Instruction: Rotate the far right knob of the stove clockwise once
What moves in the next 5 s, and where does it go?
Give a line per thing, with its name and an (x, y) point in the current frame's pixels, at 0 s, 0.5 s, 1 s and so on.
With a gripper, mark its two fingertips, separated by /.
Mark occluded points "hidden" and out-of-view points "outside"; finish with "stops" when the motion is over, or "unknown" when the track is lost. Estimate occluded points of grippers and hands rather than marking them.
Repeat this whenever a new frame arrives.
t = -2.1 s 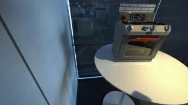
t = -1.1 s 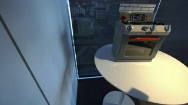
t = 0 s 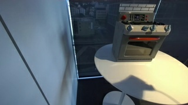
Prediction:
gripper: outside outside outside outside outside outside/(181, 19) (187, 24)/(174, 21) (181, 26)/(168, 23) (177, 27)/(166, 23) (174, 28)/(163, 24) (172, 28)/(163, 25)

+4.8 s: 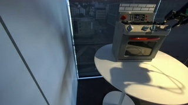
gripper: (172, 28)/(163, 25) (171, 28)/(163, 25) (170, 28)/(163, 25) (170, 28)/(164, 26) (169, 27)/(165, 26) (169, 27)/(167, 26) stops

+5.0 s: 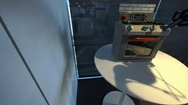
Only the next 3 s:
gripper: (170, 28)/(168, 26) (176, 29)/(169, 22) (185, 30)/(173, 23) outside/(178, 28) outside outside outside

